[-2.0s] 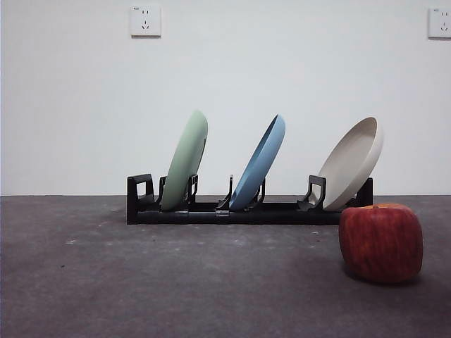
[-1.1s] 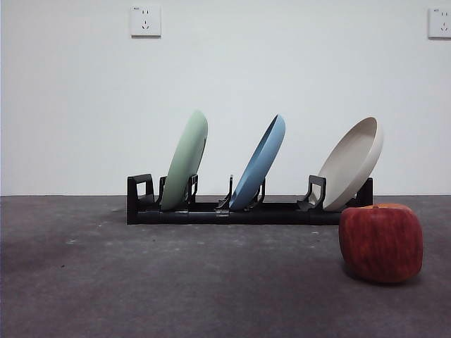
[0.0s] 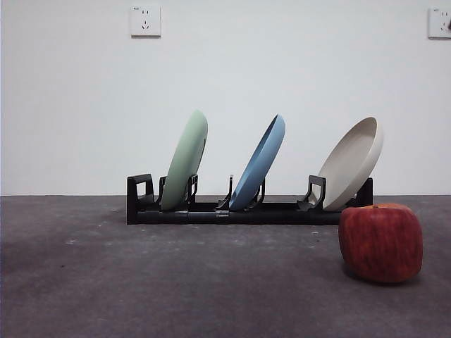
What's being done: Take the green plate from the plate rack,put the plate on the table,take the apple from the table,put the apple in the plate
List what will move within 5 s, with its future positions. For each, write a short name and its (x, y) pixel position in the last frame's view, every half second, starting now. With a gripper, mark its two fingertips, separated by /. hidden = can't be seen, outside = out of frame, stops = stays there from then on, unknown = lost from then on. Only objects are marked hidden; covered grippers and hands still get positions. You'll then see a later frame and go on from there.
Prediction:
green plate: (185, 161) (185, 161) (185, 161) (185, 161) (185, 161) (185, 161) (185, 161) (185, 160) (188, 146) (188, 94) (160, 48)
left gripper: outside outside (48, 51)/(81, 2) (115, 88)/(157, 54) (157, 102)/(199, 82) (177, 131)/(216, 116) (185, 136)/(214, 127) (197, 131)/(202, 134) (200, 115)/(205, 119) (201, 57)/(206, 60) (180, 9)/(184, 11)

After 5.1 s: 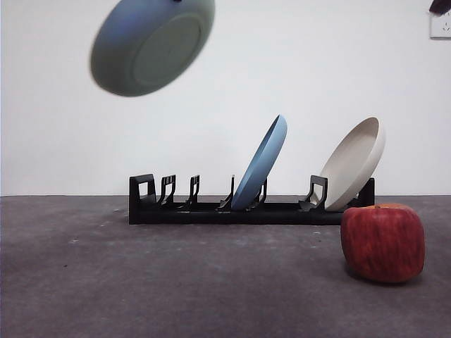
green plate: (153, 39) (178, 72) (182, 197) (195, 247) (200, 252) stops
red apple: (381, 243) (381, 243) (381, 243) (381, 243) (381, 243) (381, 243) (381, 243) (380, 237) (357, 202) (269, 143) (214, 218)
left gripper: (175, 0)/(178, 1) (200, 50)/(201, 58) (198, 198)/(200, 211) (206, 249)/(210, 266) (223, 217)/(230, 242) outside outside outside outside outside outside
right gripper: (430, 11)/(450, 42) (429, 11)/(450, 42) (429, 11)/(450, 42) (429, 11)/(450, 42) (429, 12)/(450, 43) (397, 79)/(445, 111) (356, 194)/(425, 202) (343, 242)/(414, 232) (322, 217)/(389, 207) (235, 154)/(297, 151) (183, 236)/(243, 223)

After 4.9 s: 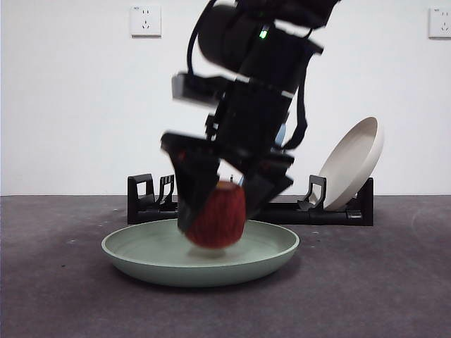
red apple: (214, 215) (216, 227) (218, 225) (214, 225) stops
right gripper: (183, 232)/(242, 220) (184, 244)/(245, 230) (180, 196)/(248, 197) (276, 63)/(344, 93) outside outside outside outside outside outside outside

